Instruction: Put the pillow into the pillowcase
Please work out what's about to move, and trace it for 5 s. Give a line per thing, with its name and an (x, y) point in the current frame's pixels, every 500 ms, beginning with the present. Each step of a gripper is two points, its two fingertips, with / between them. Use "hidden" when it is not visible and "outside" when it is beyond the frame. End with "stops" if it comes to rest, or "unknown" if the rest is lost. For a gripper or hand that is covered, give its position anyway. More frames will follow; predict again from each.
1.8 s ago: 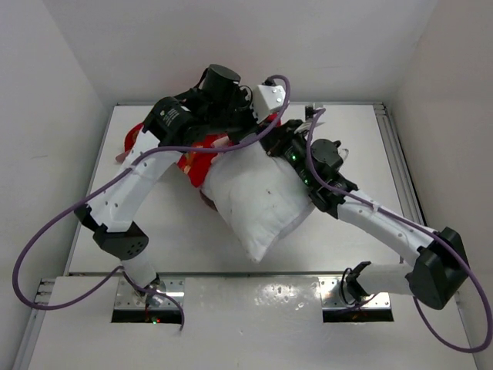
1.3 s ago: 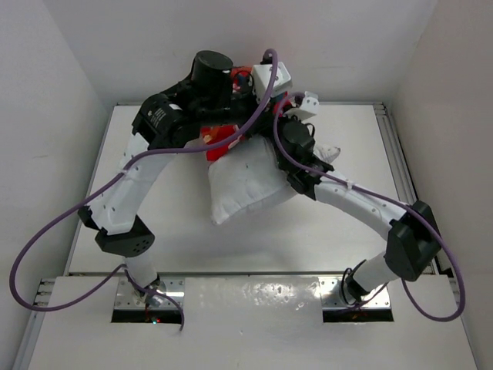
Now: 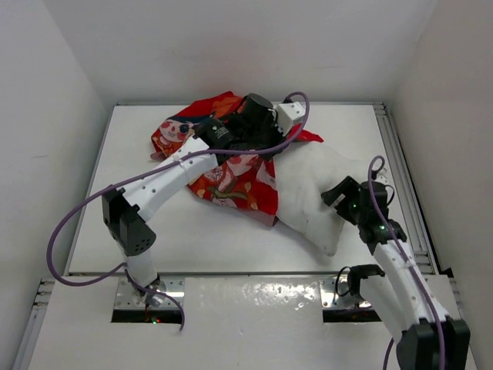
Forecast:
white pillow: (310, 189) (303, 145) (293, 121) (288, 118) (290, 125) (292, 142) (291, 163) (284, 171) (274, 165) (276, 160) (282, 166)
red patterned pillowcase: (227, 156) (231, 148) (228, 136) (223, 127) (223, 135) (222, 152) (216, 160) (208, 158) (242, 129) (292, 119) (307, 121)
robot's left gripper: (283, 150)/(284, 151) (297, 136)/(298, 137) (299, 96)/(300, 98) (290, 73)/(291, 74) (272, 65)/(273, 66) (267, 73)/(269, 75) (267, 91)/(268, 93) (260, 102)/(261, 103) (220, 70)/(222, 72) (224, 110)/(243, 136) (215, 150)/(233, 170)
robot's right gripper: (322, 195)/(338, 207) (283, 144)/(283, 144) (267, 102)/(268, 102) (249, 107)/(263, 110) (294, 111)/(303, 110) (296, 90)/(331, 83) (274, 121)/(300, 98) (275, 118)/(286, 111) (308, 61)/(309, 61) (317, 59)/(318, 59) (308, 71)/(309, 71)

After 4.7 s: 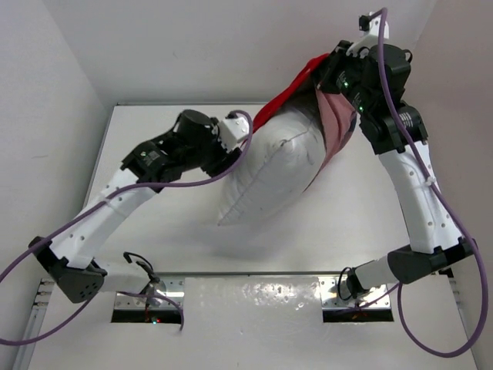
white pillow: (279, 158) (285, 169) (298, 178) (301, 181) (260, 116) (240, 92) (269, 94) (281, 98) (257, 101) (233, 104) (249, 104)
red patterned pillowcase: (308, 119) (306, 121) (304, 115) (305, 110) (266, 126) (249, 141) (304, 121) (319, 118) (272, 134) (225, 150) (249, 139)
robot's left gripper: (218, 146)/(230, 162) (228, 175)/(245, 197) (261, 177)/(273, 191) (267, 180)/(268, 181) (191, 38)/(193, 40) (166, 12)/(168, 14) (224, 25)/(226, 27) (228, 95)/(230, 96) (150, 17)/(152, 18) (168, 48)/(170, 48) (152, 29)/(153, 30)
robot's right gripper: (310, 64)/(311, 64) (306, 78)/(307, 78) (305, 90)/(306, 90) (310, 99)/(310, 99) (344, 76)/(345, 77) (316, 58)/(316, 59) (356, 46)/(357, 47) (333, 61)/(333, 61) (343, 42)/(343, 42) (316, 64)/(316, 64) (346, 39)/(346, 39)

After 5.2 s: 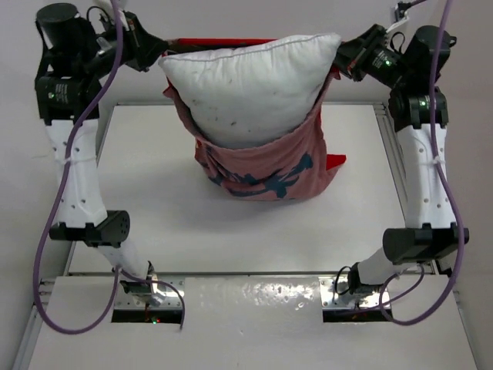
white pillow: (254, 106) (271, 117) (295, 134) (318, 150) (317, 156) (275, 138) stops
red patterned pillowcase: (260, 136) (274, 140) (292, 148) (311, 157) (303, 176) (281, 160) stops
robot's left gripper: (162, 40)/(163, 41) (133, 21)/(135, 23) (158, 32)/(160, 33) outside (202, 88)/(214, 100) (206, 93)/(222, 115) (201, 84)/(215, 107) (202, 92)/(215, 119) (208, 116)/(219, 136) (204, 99)/(214, 128) (210, 117)/(221, 133)
robot's right gripper: (323, 51)/(324, 51) (375, 49)/(376, 49) (329, 57)/(329, 57) (400, 24)/(400, 24) (291, 60)/(292, 60) (289, 51)/(290, 51) (295, 53)/(296, 53) (301, 55)/(302, 55) (304, 61)/(304, 61) (308, 64)/(309, 64) (307, 65)/(307, 66)

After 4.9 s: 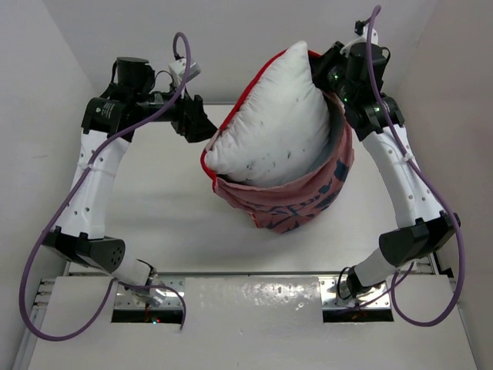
white pillow: (277, 136) (277, 132) (274, 129) (248, 114) (221, 100) (235, 100) (249, 114) (250, 129) (236, 81) (246, 113) (240, 98)
red patterned pillowcase: (283, 160) (284, 157) (283, 156) (254, 136) (225, 115) (236, 119) (251, 139) (253, 153) (243, 89) (250, 137) (245, 111)
robot's left gripper: (209, 117)/(221, 133) (203, 88)/(216, 115) (206, 110)/(220, 124) (196, 94)/(197, 95) outside (162, 20)/(165, 21) outside (174, 30)/(176, 31) outside (152, 21)/(154, 22) outside
robot's right gripper: (307, 65)/(307, 65) (309, 68)/(310, 68) (308, 70)/(308, 70) (312, 72)/(312, 72) (332, 21)/(332, 22) (323, 30)/(324, 31) (399, 33)/(399, 33) (331, 41)/(331, 41) (410, 32)/(410, 31) (332, 43)/(333, 44) (374, 13)/(375, 12)

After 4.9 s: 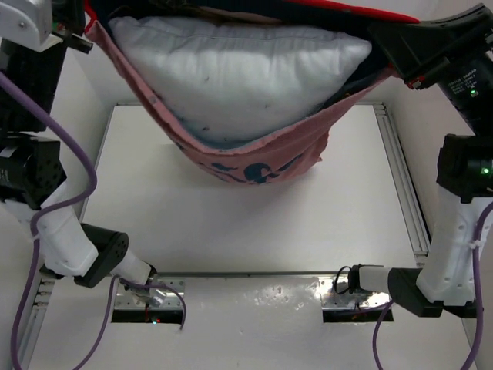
white pillow: (239, 94) (247, 121) (253, 100) (249, 94) (208, 191) (196, 228) (199, 220) (211, 179) (209, 172) (204, 162) (200, 152)
red patterned pillowcase: (245, 106) (249, 142) (258, 126) (249, 101) (222, 169) (217, 193) (213, 187) (193, 154) (187, 155) (184, 150) (181, 145)
robot's left gripper: outside outside/(155, 0) outside outside (123, 147)/(138, 163) (119, 161)/(121, 162) (122, 163)/(142, 184) (165, 144)/(185, 168) (199, 147)/(216, 168) (210, 172)/(218, 184) (237, 156)/(238, 158)
robot's right gripper: (379, 16)/(379, 16) (335, 4)/(335, 5) (313, 2)/(313, 2) (348, 60)/(348, 60) (300, 179)/(311, 154) (264, 169)/(284, 168) (257, 165)/(258, 166) (229, 93)/(244, 101) (284, 156)/(305, 161) (250, 207)/(269, 211) (237, 165)/(237, 166)

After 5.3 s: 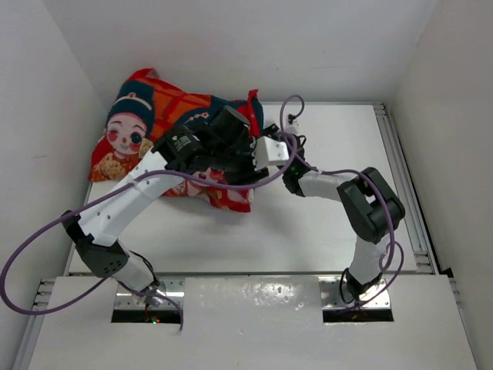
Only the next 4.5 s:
white pillow: (196, 145) (199, 146) (199, 146) (193, 163) (193, 168) (193, 172) (193, 173) (195, 168) (197, 164) (198, 163)
red patterned pillowcase: (179, 142) (177, 146) (182, 146) (180, 158) (179, 161) (179, 163) (179, 163) (182, 160) (184, 158) (186, 158)
robot's left gripper: (253, 169)/(255, 186) (187, 100)/(214, 125) (99, 137)/(130, 142) (135, 128)/(160, 138) (227, 131)/(240, 150) (249, 146)/(262, 169) (262, 166)/(264, 168) (287, 162)/(287, 163) (289, 143)/(301, 170) (176, 79)/(205, 92)
robot's right gripper: (243, 133)/(243, 134) (301, 135)/(308, 151) (256, 138)/(270, 147) (245, 178)/(246, 178) (273, 189)/(288, 192) (290, 189)/(303, 198) (267, 181)/(274, 186) (257, 154)/(257, 154) (288, 148)/(295, 161) (285, 163)/(302, 173)

